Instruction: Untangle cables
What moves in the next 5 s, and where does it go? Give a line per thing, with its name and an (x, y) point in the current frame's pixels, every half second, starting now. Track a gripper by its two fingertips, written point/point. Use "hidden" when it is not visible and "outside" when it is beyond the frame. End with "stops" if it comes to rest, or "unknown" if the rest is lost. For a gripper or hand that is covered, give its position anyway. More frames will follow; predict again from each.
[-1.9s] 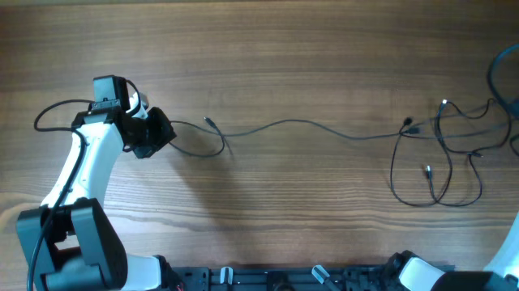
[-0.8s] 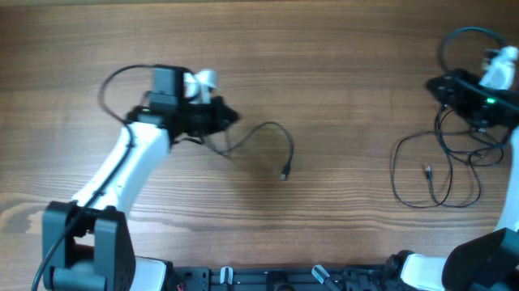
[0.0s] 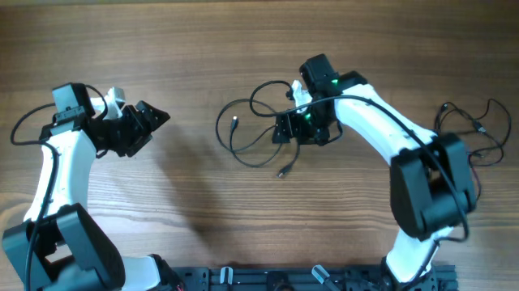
short black cable: (255, 136) (254, 135) (253, 135) (341, 94) (441, 60) (482, 64) (477, 90) (474, 112) stops
robot's left gripper: (153, 135)/(169, 117) (154, 137)/(170, 119) (154, 138)/(170, 120) (153, 138)/(169, 120) (178, 139)/(209, 128) (186, 137)/(219, 128) (182, 119)/(217, 111) (150, 148)/(190, 135) (143, 165)/(183, 150) (140, 171)/(179, 156) (140, 172)/(179, 157)
robot's right gripper: (274, 141)/(298, 142) (258, 126)/(276, 134) (260, 137)/(260, 137) (327, 76)/(328, 76) (504, 59)/(505, 59) (484, 57)/(486, 59) (410, 59)/(438, 77) (369, 87)/(409, 95) (376, 123)/(419, 127) (384, 124)/(429, 128) (385, 124)/(430, 128)

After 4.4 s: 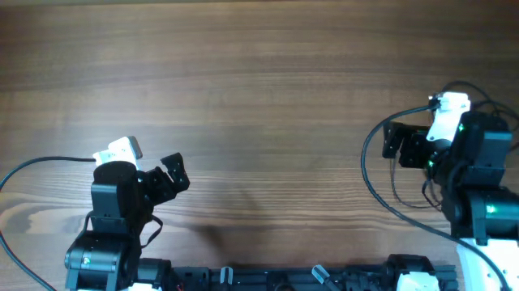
robot's left gripper: (140, 171)/(179, 156) (140, 172)/(179, 157) (140, 172)/(179, 157) (140, 172)/(179, 157) (140, 172)/(179, 157) (140, 172)/(179, 157) (140, 172)/(179, 157) (135, 168)/(173, 155) (131, 148)/(173, 145) (146, 153)/(188, 156) (146, 153)/(188, 156)
robot's right gripper: (386, 124)/(432, 128) (380, 125)/(424, 129) (387, 123)/(437, 117) (389, 139)/(441, 136) (357, 156)/(403, 142) (361, 154)/(406, 144) stops

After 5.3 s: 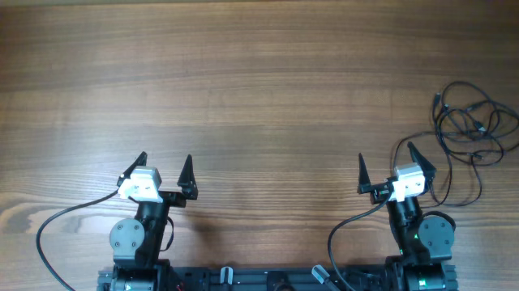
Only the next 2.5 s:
robot's left gripper: (146, 153)/(188, 156) (151, 152)/(194, 158) (157, 151)/(199, 161) stops

